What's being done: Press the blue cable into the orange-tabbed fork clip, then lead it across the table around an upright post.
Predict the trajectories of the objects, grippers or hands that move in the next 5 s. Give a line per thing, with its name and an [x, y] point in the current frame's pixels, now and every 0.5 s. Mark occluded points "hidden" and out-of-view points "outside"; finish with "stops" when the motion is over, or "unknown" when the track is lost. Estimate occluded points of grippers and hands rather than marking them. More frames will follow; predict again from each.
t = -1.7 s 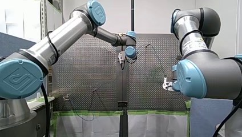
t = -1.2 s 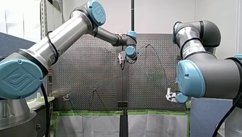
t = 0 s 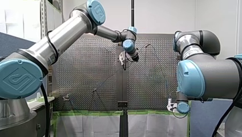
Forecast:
robot's left gripper: [137, 59] [137, 56] [138, 53] [139, 46] [141, 41] [142, 40] [143, 39] [143, 40] [141, 40] [141, 40] [143, 40]

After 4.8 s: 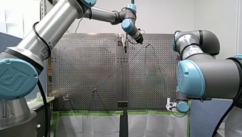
robot's left gripper: [142, 40] [142, 34] [134, 27] [129, 19] [124, 11] [124, 18] [123, 26] [122, 33] [116, 48] [107, 65] [102, 77]

